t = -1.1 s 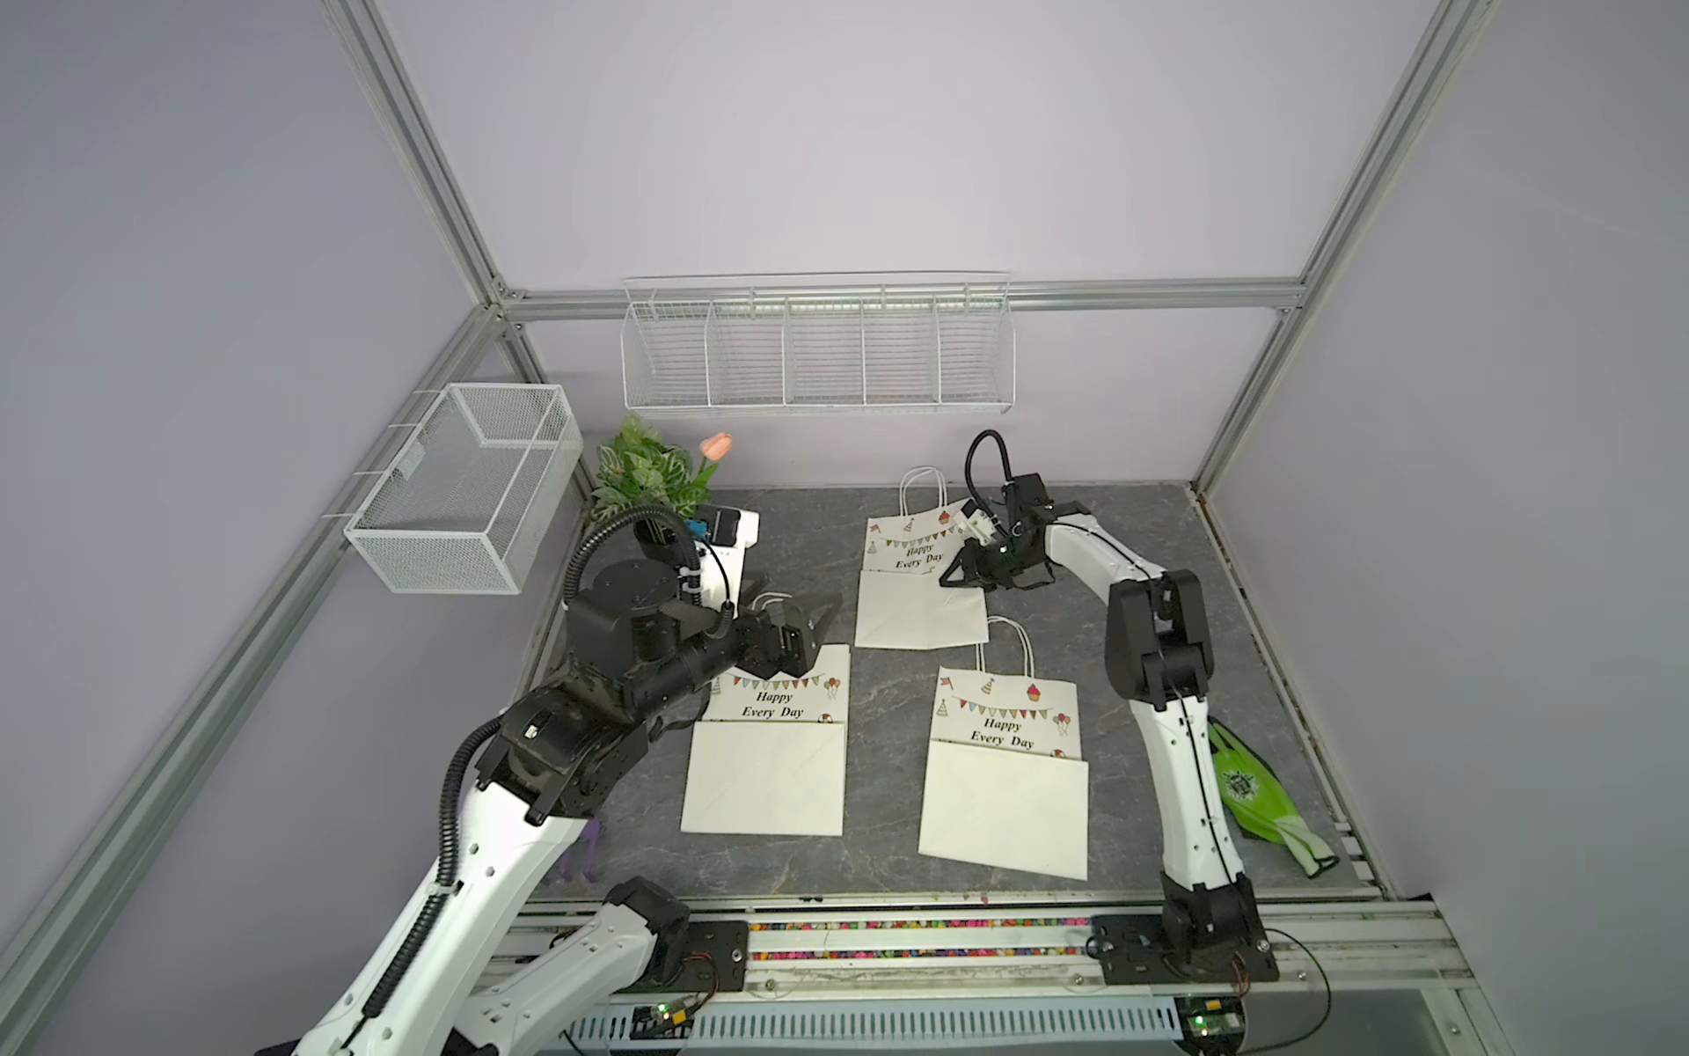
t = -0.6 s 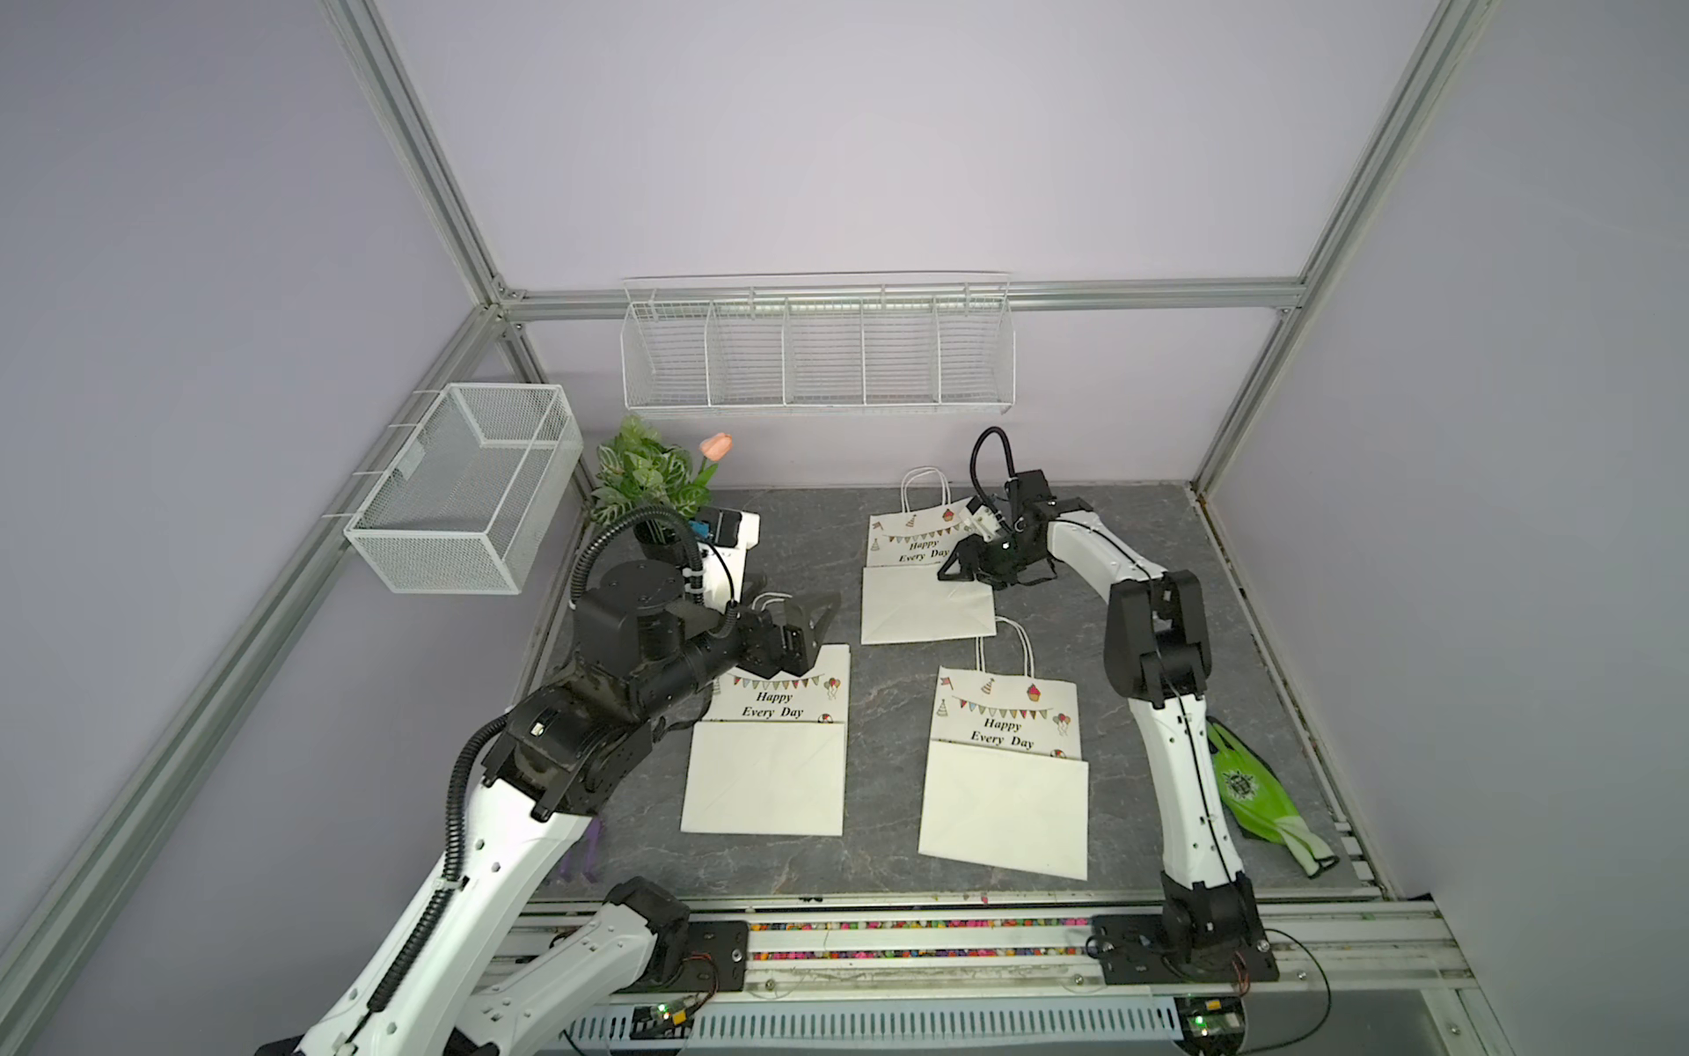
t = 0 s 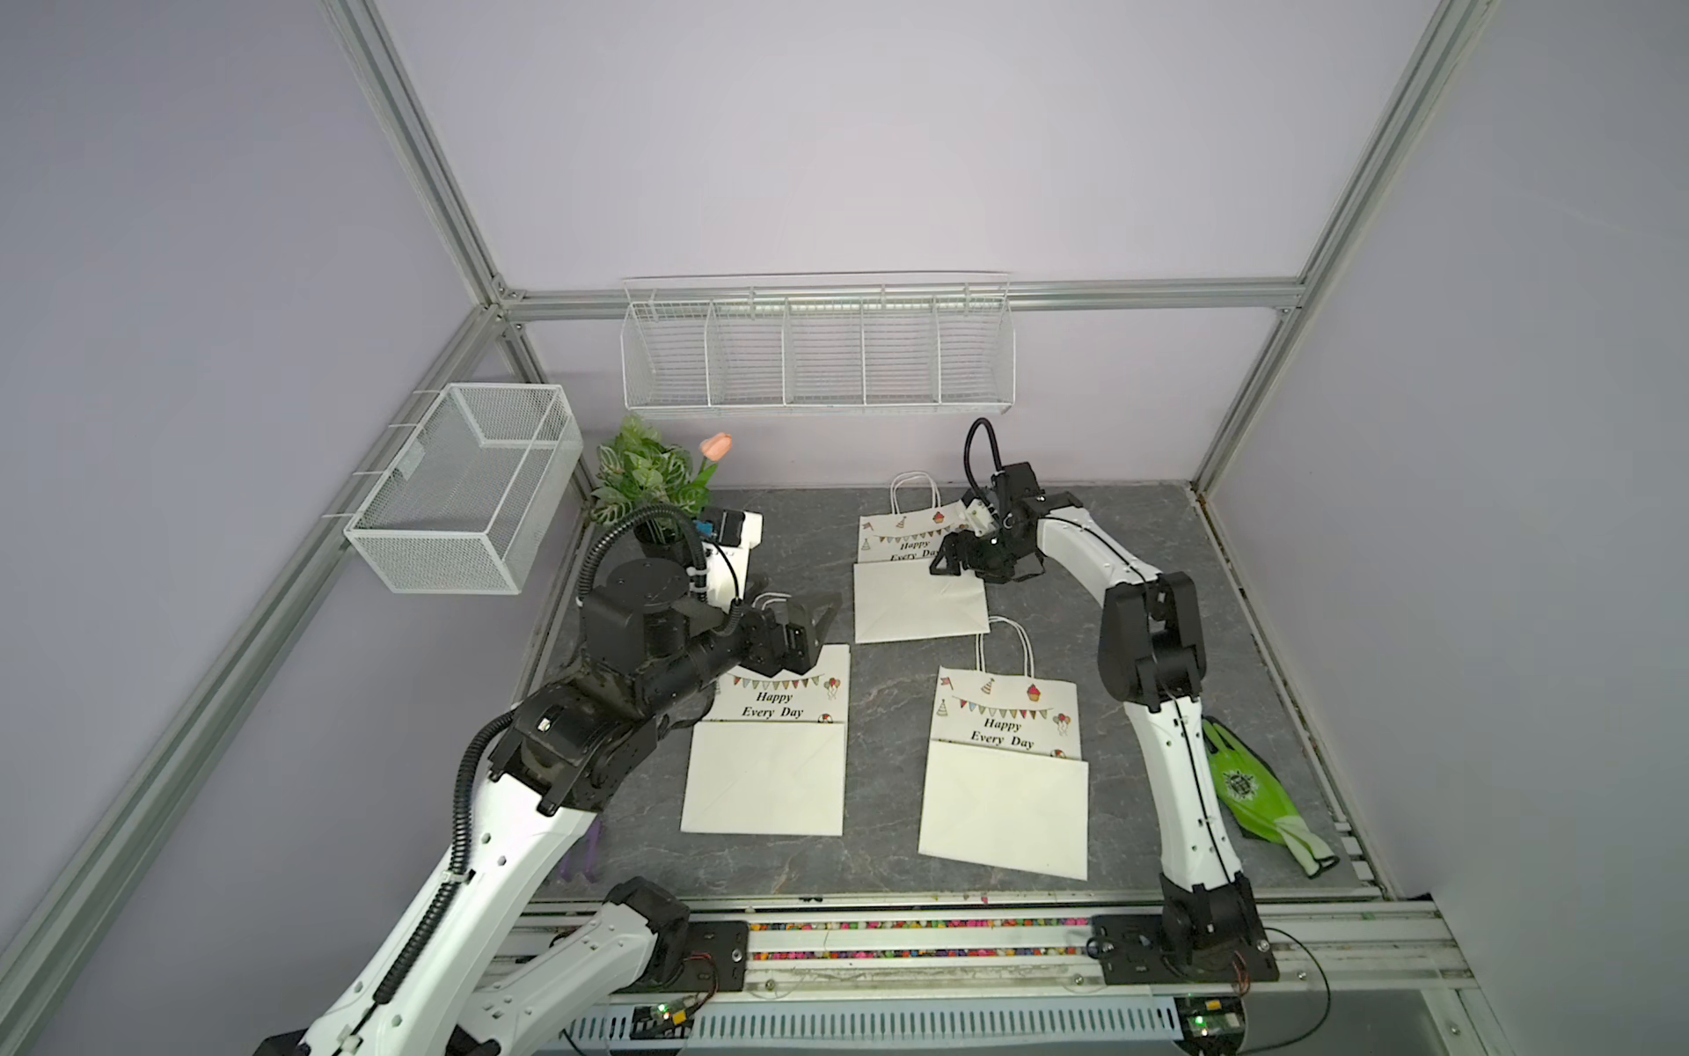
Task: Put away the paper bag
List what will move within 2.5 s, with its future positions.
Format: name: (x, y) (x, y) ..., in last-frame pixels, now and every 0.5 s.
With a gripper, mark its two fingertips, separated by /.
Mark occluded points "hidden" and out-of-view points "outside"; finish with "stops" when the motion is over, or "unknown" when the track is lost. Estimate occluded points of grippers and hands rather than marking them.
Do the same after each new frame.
robot's left gripper: (769, 578)/(837, 598) (766, 579)/(834, 597) (763, 578)/(832, 594) (698, 593)/(770, 591) (630, 614)/(702, 606) (645, 635)/(711, 629)
robot's right gripper: (934, 566)/(966, 573) (936, 568)/(975, 573) (938, 571)/(981, 576) (1024, 541)/(1079, 534) (1080, 598)/(1142, 592) (1120, 626)/(1183, 631)

